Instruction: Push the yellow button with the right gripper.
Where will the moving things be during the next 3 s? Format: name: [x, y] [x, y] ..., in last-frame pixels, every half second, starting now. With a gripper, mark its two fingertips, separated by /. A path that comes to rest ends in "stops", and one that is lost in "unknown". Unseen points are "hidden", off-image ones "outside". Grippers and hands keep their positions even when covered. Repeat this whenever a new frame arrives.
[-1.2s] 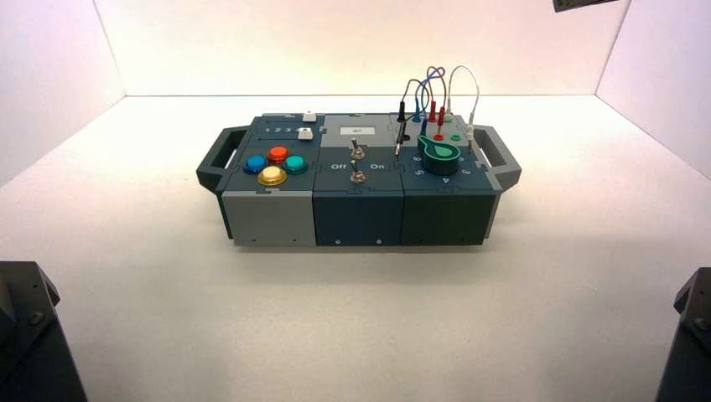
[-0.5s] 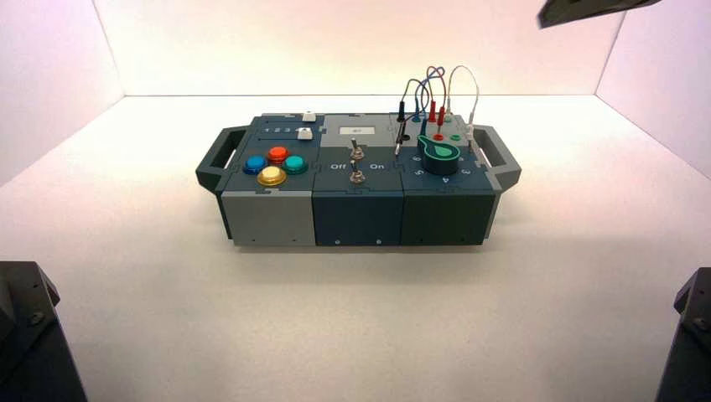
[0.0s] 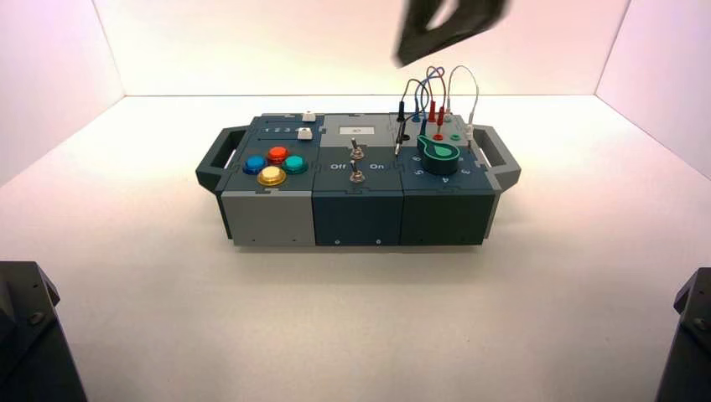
robot's right gripper: [425, 53]/[426, 53] [293, 119]/[293, 119] [266, 151]/[267, 151] [266, 164]/[266, 164] [284, 157]/[284, 157] [280, 163]/[281, 163] [276, 167]/[277, 167]

